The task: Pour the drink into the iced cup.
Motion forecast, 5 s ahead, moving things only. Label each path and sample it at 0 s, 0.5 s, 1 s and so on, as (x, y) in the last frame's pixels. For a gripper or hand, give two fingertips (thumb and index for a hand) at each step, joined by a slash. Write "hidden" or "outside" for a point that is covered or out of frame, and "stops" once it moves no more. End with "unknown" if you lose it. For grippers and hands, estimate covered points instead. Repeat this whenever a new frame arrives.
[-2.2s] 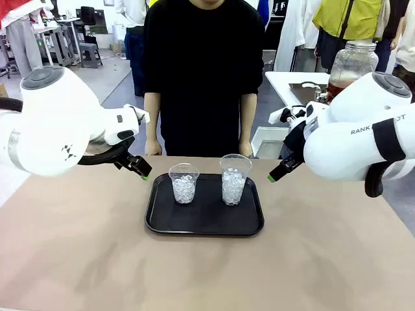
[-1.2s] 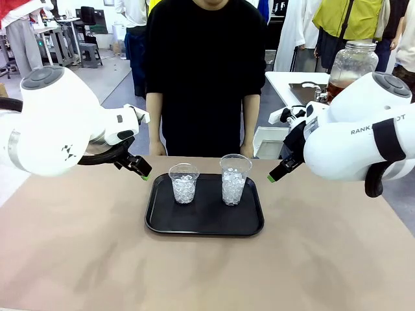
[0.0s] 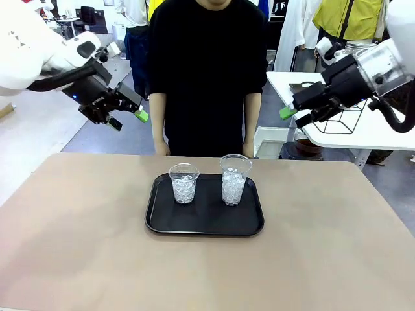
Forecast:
hand on the left: (169, 155)/(165, 159) (177, 155)/(172, 159) (183, 155)/(178, 158) (184, 155)/(179, 158) (184, 155)/(179, 158) (185, 155)/(180, 157) stops
hand on the right: (244, 155)/(248, 159) (250, 156)/(255, 159) (255, 156)/(260, 159) (257, 157)/(261, 160) (257, 157)/(261, 160) (258, 157)/(262, 160) (258, 146)/(259, 148) (257, 128)/(254, 130) (256, 109)/(249, 111) (249, 123)/(239, 136) (246, 131)/(236, 151)
robot's left gripper: (145, 118)/(122, 127) (136, 115)/(119, 134) (135, 117)/(118, 136) (134, 119)/(117, 139) (119, 118)/(112, 144) (119, 120)/(116, 148) stops
robot's right gripper: (297, 125)/(282, 113) (301, 133)/(291, 110) (297, 136)/(287, 114) (299, 140)/(292, 114) (300, 147)/(299, 117) (294, 149)/(296, 119) stops

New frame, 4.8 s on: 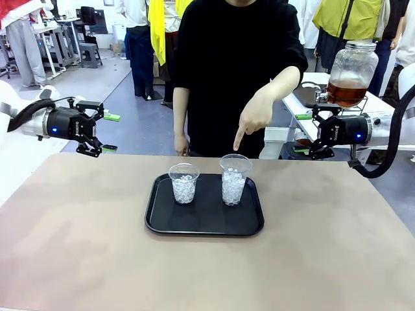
hand on the left: (188, 154)/(183, 157) (186, 154)/(182, 157) (181, 154)/(176, 157) (175, 154)/(171, 158) (170, 155)/(166, 159) (167, 155)/(163, 159) stops
hand on the right: (246, 130)/(235, 150) (246, 133)/(237, 153) (244, 130)/(234, 149) (243, 127)/(236, 148) (242, 124)/(238, 148) (241, 123)/(238, 148) (243, 124)/(241, 149) (242, 124)/(240, 150) (240, 124)/(238, 150) (240, 125)/(238, 150) (239, 130)/(235, 153)
robot's right gripper: (294, 149)/(296, 119) (294, 149)/(296, 119) (294, 140)/(300, 116) (294, 143)/(302, 133) (293, 144)/(301, 134) (284, 146)/(291, 150) (274, 152)/(278, 167) (273, 155)/(277, 170) (270, 159)/(272, 174) (255, 163)/(256, 179) (249, 168)/(251, 183)

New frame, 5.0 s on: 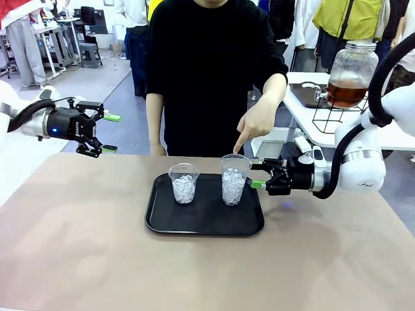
tall clear plastic cup with ice: (234, 179) (234, 179) (234, 179) (233, 179) (232, 179) (233, 179) (232, 178) (230, 178) (231, 162) (236, 127) (236, 121)
hand on the left: (165, 155)/(161, 159) (167, 155)/(163, 159) (168, 155)/(164, 160) (169, 155)/(164, 160) (169, 155)/(165, 160) (170, 155)/(165, 160) (170, 155)/(165, 160) (171, 155)/(166, 160) (172, 155)/(168, 160) (176, 155)/(172, 159) (182, 154)/(177, 157)
hand on the right: (239, 130)/(235, 153) (278, 104)/(286, 113) (252, 146)/(258, 150) (248, 156)/(252, 160) (247, 157)/(251, 161) (247, 156)/(251, 161) (247, 156)/(251, 161) (247, 156)/(251, 161) (249, 156)/(253, 160) (251, 155)/(256, 158) (252, 149)/(259, 151)
robot's right gripper: (249, 168)/(251, 183) (245, 171)/(247, 187) (241, 170)/(244, 186) (235, 172)/(238, 189) (231, 173)/(233, 189) (227, 172)/(228, 186) (225, 173)/(227, 187) (221, 176)/(222, 186) (222, 162)/(224, 170) (227, 121)/(229, 128) (227, 120)/(229, 126)

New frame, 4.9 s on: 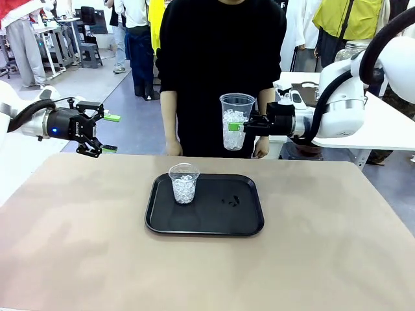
hand on the right: (254, 155)/(259, 157) (243, 128)/(258, 125) (231, 101)/(258, 92) (224, 87)/(257, 78) (222, 94)/(254, 92) (220, 101)/(252, 106) (219, 105)/(250, 114) (218, 104)/(249, 113) (218, 102)/(248, 112) (217, 101)/(246, 110) (220, 99)/(249, 108)
robot's right gripper: (226, 119)/(229, 125) (227, 120)/(229, 126) (227, 120)/(229, 126) (227, 120)/(229, 126) (227, 120)/(229, 126) (227, 120)/(229, 126) (227, 120)/(229, 126) (227, 120)/(229, 126) (227, 120)/(230, 127) (241, 123)/(245, 131) (269, 132)/(274, 143)

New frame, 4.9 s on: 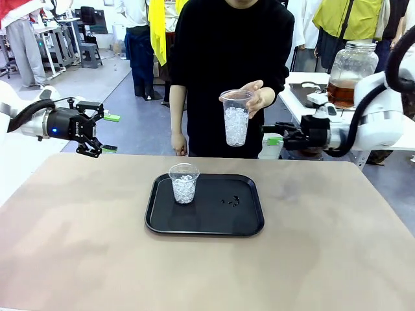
tall clear plastic cup with ice: (236, 117) (238, 119) (237, 120) (250, 116) (263, 113) (282, 109) (295, 109) (303, 111) (307, 109) stops
hand on the left: (186, 152)/(183, 155) (184, 153)/(180, 156) (180, 153)/(176, 156) (222, 142)/(218, 147) (265, 132)/(261, 138) (290, 113)/(284, 121) (308, 98)/(305, 99) (319, 88)/(321, 77) (322, 87)/(323, 77) (323, 85)/(325, 75) (325, 84)/(327, 76)
hand on the right: (220, 98)/(248, 108) (222, 100)/(250, 109) (220, 102)/(249, 110) (237, 101)/(262, 107) (254, 100)/(275, 104) (275, 98)/(292, 100) (292, 101)/(304, 99) (303, 106)/(311, 99) (306, 104)/(315, 98) stops
robot's right gripper: (262, 130)/(267, 140) (283, 139)/(290, 152) stops

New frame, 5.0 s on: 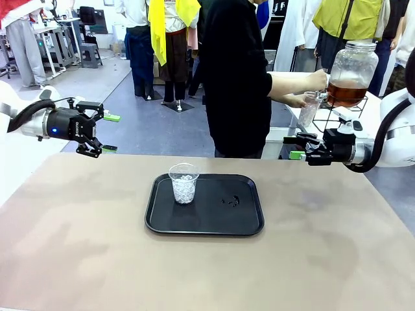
hand on the left: (325, 84)/(327, 76) (327, 87)/(330, 80) (327, 87)/(330, 80) (327, 87)/(330, 80) (327, 87)/(330, 80) (327, 87)/(330, 80) (327, 87)/(330, 80) (326, 87)/(329, 79) (319, 90)/(323, 81) (316, 93)/(322, 87) (320, 89)/(325, 83)

